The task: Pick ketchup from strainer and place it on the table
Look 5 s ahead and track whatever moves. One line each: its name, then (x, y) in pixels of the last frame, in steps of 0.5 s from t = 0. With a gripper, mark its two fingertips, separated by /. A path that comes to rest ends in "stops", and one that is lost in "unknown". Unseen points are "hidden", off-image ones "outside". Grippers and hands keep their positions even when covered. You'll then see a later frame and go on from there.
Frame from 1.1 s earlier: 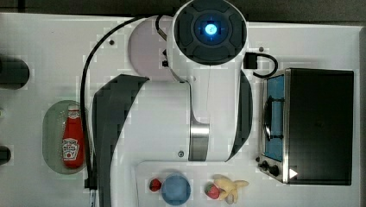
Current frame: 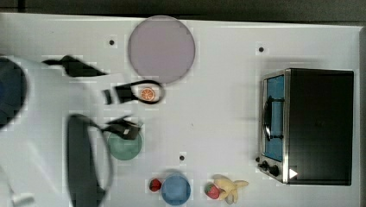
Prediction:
red ketchup bottle: hidden (73, 138) (73, 138) (73, 138) (73, 138) (73, 133) (73, 130) (73, 132) (63, 123) (98, 93) (144, 75)
green oval strainer: hidden (69, 137) (69, 137) (69, 137) (69, 137) (71, 133) (72, 130) stops
gripper: (128, 127)/(93, 109) (77, 148)/(44, 141) (49, 149)/(16, 148) (74, 153)/(45, 154) (81, 154)/(56, 154) (88, 149)/(67, 147) (80, 146)/(62, 145) (74, 153)/(55, 149) (63, 143)/(41, 139) (103, 111)/(80, 104) (166, 91)/(145, 81)

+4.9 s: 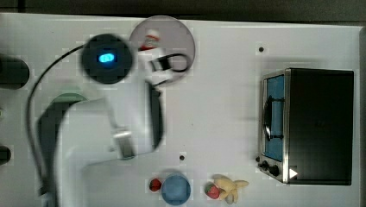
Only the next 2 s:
red ketchup bottle: (144, 75) hidden hidden (213, 107) hidden
gripper: (149, 93)/(128, 84) (207, 99)/(187, 87) (211, 118)/(194, 107) (203, 126)/(187, 116) (207, 129)/(185, 116)

